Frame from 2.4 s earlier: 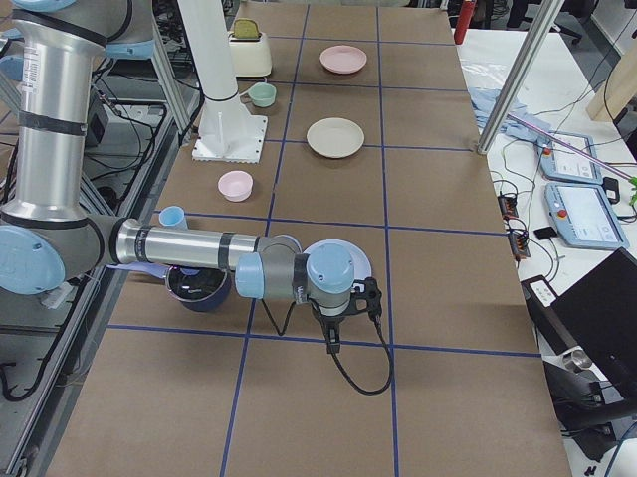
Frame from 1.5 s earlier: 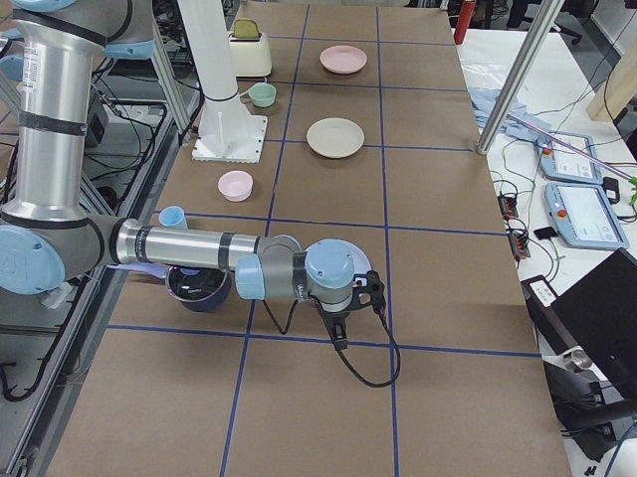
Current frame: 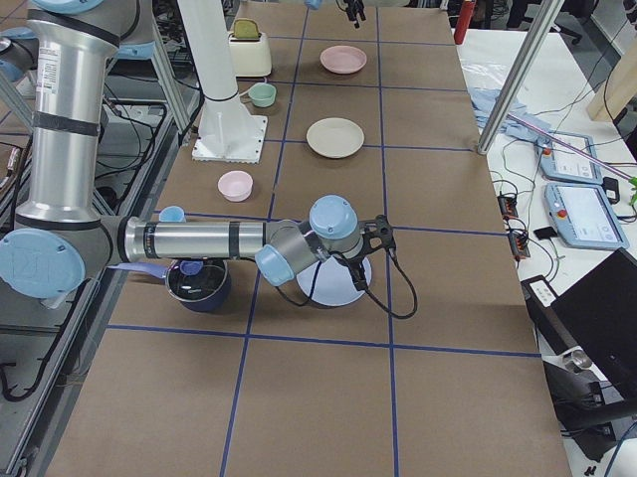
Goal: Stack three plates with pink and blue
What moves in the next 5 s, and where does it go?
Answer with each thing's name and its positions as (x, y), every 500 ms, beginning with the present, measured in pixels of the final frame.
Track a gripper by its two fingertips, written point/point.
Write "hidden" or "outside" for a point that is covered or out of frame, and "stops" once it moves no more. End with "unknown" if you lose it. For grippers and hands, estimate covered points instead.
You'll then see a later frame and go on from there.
pink plate: (343, 60) (343, 60) (343, 60) (343, 60) (342, 61) (340, 63) (347, 61) (350, 69) (345, 96) (340, 123) (337, 133)
robot's left gripper: (364, 23)/(358, 30) (355, 38)/(351, 45) (352, 47)/(348, 52) (351, 52)/(350, 53) (350, 52)/(350, 53) (349, 53)/(348, 54) (353, 50)/(353, 50) (368, 57)/(368, 57) (357, 98)/(357, 98) (348, 113)/(348, 113) (344, 115)/(342, 117)

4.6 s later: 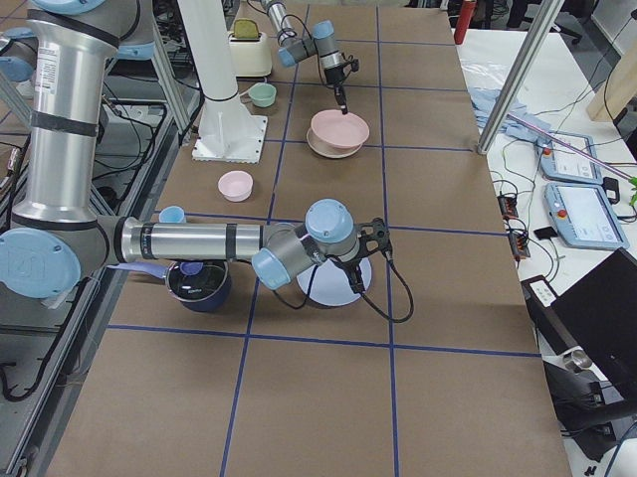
light blue plate: (334, 272) (334, 272) (334, 272) (334, 272) (334, 272) (336, 265) (338, 257) (340, 249) (344, 214) (348, 171) (353, 127)
robot's left gripper: (346, 114)/(346, 115) (345, 112)/(343, 115) (361, 66)/(352, 72) (368, 34)/(357, 42) (368, 32)/(357, 40) (368, 32)/(357, 40) (368, 32)/(357, 40) (369, 30)/(358, 38) (379, 3)/(369, 11) outside outside
robot's right gripper: (351, 253)/(360, 284) (350, 253)/(359, 284) (352, 258)/(358, 287) (338, 272)/(342, 300) (332, 285)/(335, 312) (332, 298)/(333, 308) (332, 300)/(333, 306) (340, 282)/(340, 284) (369, 228)/(369, 229) (375, 168)/(375, 169) (350, 142)/(350, 143)

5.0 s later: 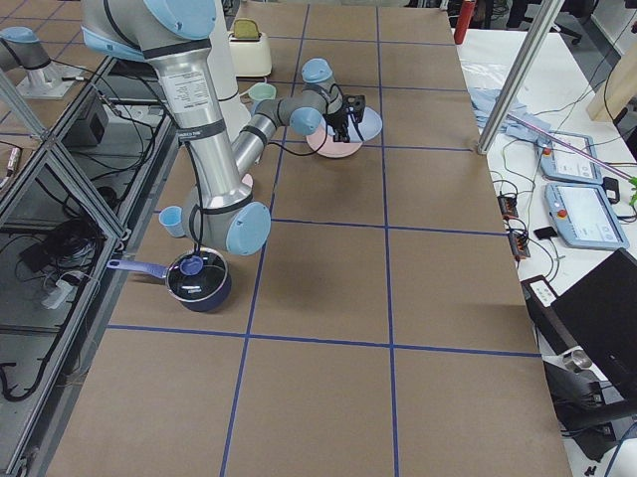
light blue plate: (353, 124) (347, 128) (340, 131) (336, 134) stops
robot's right gripper: (348, 142)/(348, 143) (332, 146)/(332, 147) (332, 146)/(332, 147) (336, 141)/(334, 151) (363, 142)/(363, 161) (395, 186)/(403, 209) (381, 276)/(390, 307) (337, 320)/(342, 355) (331, 324)/(335, 359) (334, 316)/(338, 351) (332, 303)/(335, 337)

